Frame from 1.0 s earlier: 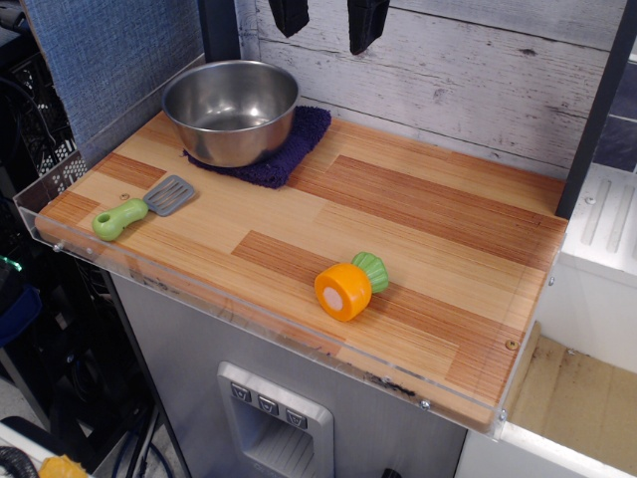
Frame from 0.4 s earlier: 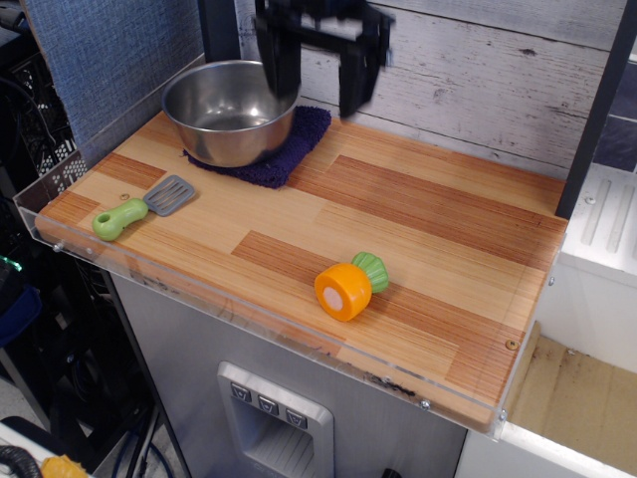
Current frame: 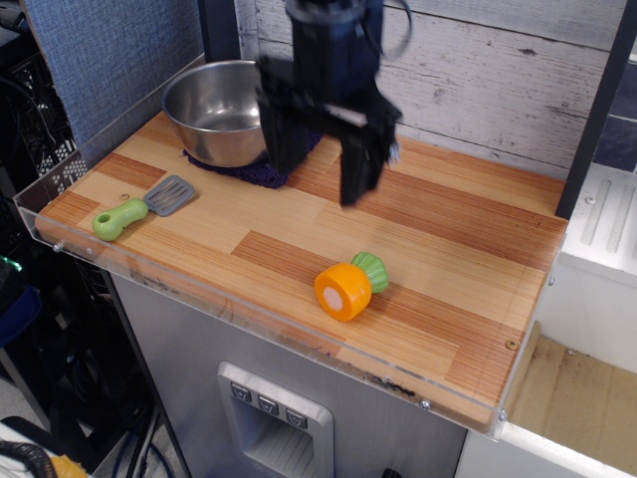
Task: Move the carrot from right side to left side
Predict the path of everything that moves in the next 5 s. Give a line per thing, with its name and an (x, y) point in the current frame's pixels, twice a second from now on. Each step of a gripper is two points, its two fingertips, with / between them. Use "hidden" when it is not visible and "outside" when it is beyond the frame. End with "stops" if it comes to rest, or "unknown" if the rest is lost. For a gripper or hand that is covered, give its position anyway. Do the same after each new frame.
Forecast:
orange toy carrot with green top: (350, 286) (350, 286) (350, 286) (350, 286) (350, 287) (349, 288) (328, 144) (295, 1) (232, 2) (227, 56) (233, 112)
black robot gripper: (285, 172)/(351, 205) (308, 220)/(369, 262) (313, 252)/(369, 297) (314, 268)/(369, 313) (315, 276)/(365, 317) (315, 283)/(360, 321) (295, 144)/(342, 169) (263, 5)/(312, 17) (202, 10)/(248, 18) (196, 62)/(242, 75) (188, 70)/(244, 88)

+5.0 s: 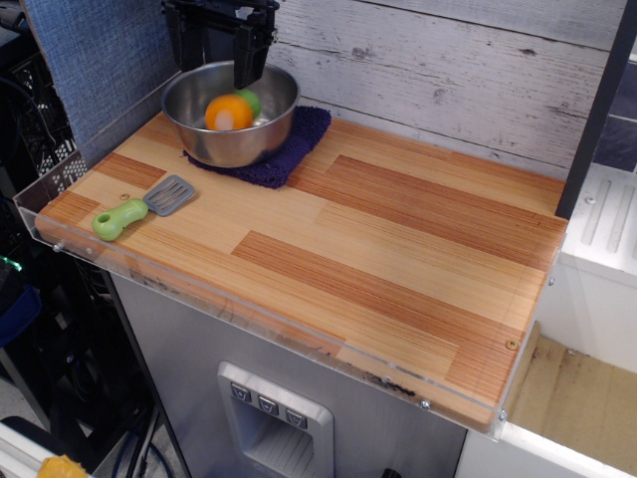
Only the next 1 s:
black robot gripper: (188, 70)/(244, 88) (201, 54)/(260, 75) (215, 39)/(275, 63)

